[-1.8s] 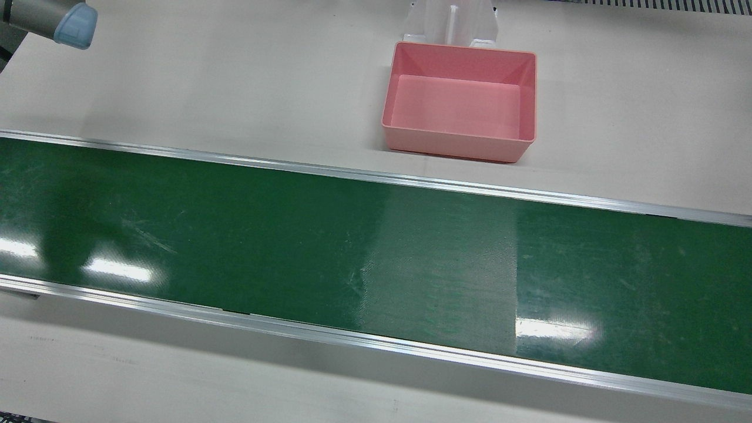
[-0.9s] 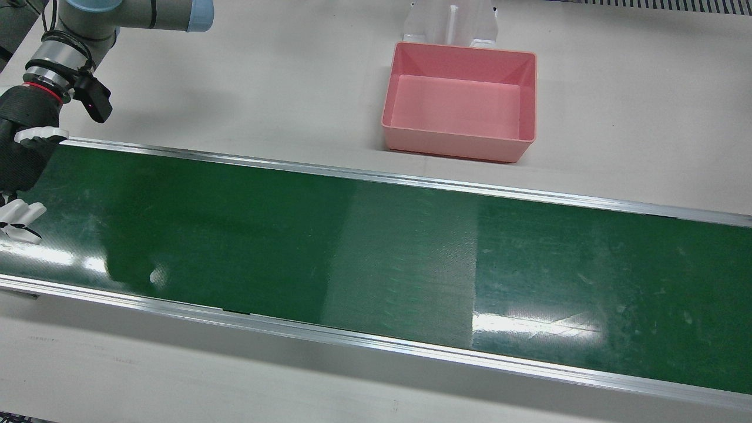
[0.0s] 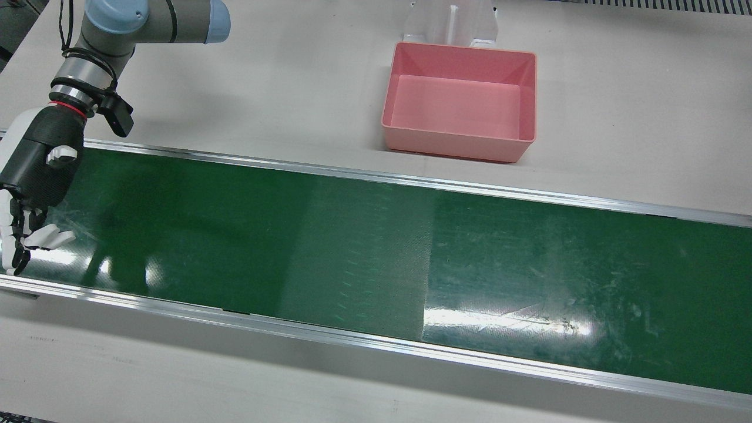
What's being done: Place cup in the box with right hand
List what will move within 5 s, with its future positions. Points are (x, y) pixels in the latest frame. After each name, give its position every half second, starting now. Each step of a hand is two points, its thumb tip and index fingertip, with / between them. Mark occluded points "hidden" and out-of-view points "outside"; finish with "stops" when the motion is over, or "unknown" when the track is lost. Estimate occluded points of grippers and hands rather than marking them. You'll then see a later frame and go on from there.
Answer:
light blue plastic cup: hidden hidden hidden hidden hidden hidden hidden hidden (751, 324) (733, 318) (706, 313)
white five-fingered robot hand: (74, 154)/(14, 273) (88, 150)/(23, 278) (106, 151)/(43, 265) (119, 153)/(59, 260) (129, 156)/(71, 263) (134, 159)/(78, 266) (132, 160)/(77, 268) (130, 159)/(75, 267) (127, 159)/(73, 267) (121, 161)/(79, 288) (132, 182)/(90, 291)

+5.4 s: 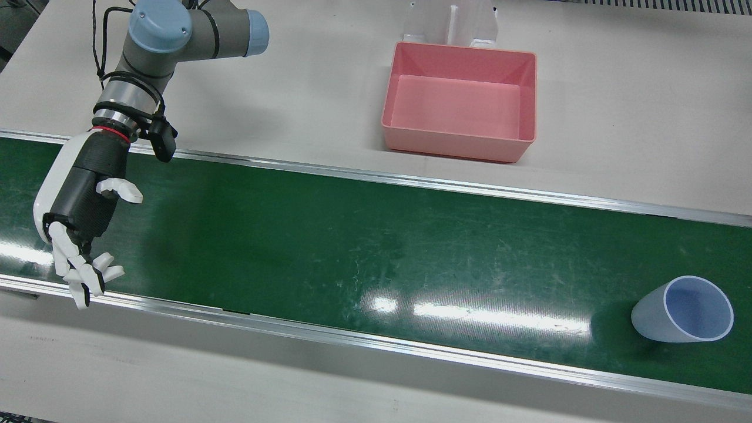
light blue plastic cup: (683, 309) (655, 305) (627, 301) (600, 296) (572, 292) (543, 289) (515, 285) (486, 281) (457, 276) (430, 272) (402, 268)
white five-fingered robot hand: (141, 200)/(99, 294) (182, 208)/(126, 299) (209, 206)/(147, 300) (210, 182)/(156, 292) (211, 185)/(159, 290) (212, 188)/(162, 288) (213, 192)/(164, 289) (214, 195)/(165, 290) (214, 197)/(168, 290) (217, 197)/(171, 291) (222, 193)/(179, 289)

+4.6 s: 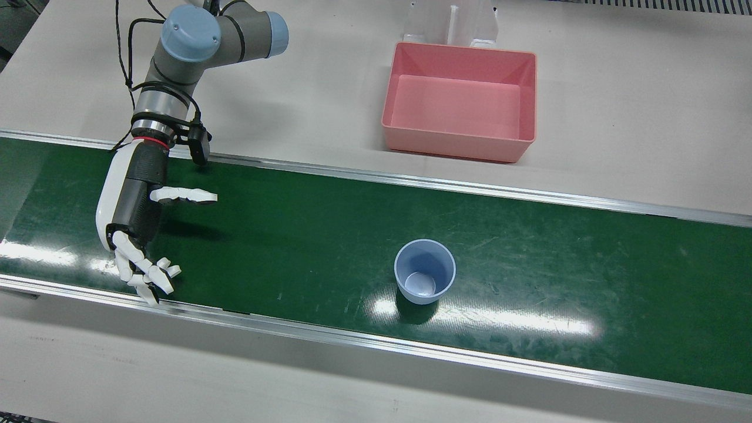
light blue plastic cup: (424, 271) (396, 267) (371, 264) (346, 260) (321, 257) (296, 253) (271, 249) (248, 246) (225, 243) (203, 241) (182, 238)
white five-fingered robot hand: (217, 197)/(172, 291) (223, 191)/(181, 288) (224, 194)/(183, 288) (224, 199)/(183, 289) (224, 204)/(182, 289) (227, 201)/(184, 289) (230, 195)/(186, 290) (232, 193)/(187, 290) (233, 193)/(188, 290) (234, 194)/(189, 290) (229, 198)/(183, 292)

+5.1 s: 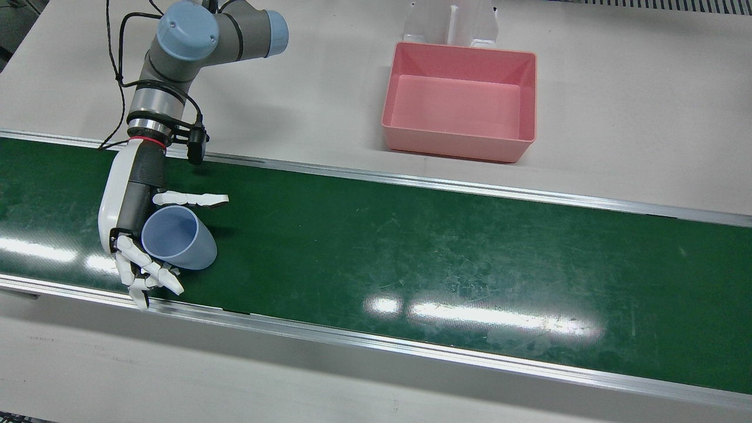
light blue plastic cup: (179, 237) (196, 202) (213, 168) (248, 130) (363, 77) (448, 42) (454, 49) (460, 55) (460, 80) (458, 112) (455, 111)
white five-fingered robot hand: (228, 199)/(182, 293) (241, 167)/(200, 251) (255, 135)/(218, 210) (281, 99)/(255, 165) (375, 47)/(385, 106) (445, 11)/(479, 67) (457, 18)/(481, 79) (469, 24)/(482, 90) (445, 15)/(460, 89) (401, 1)/(422, 83) (244, 32)/(229, 142)

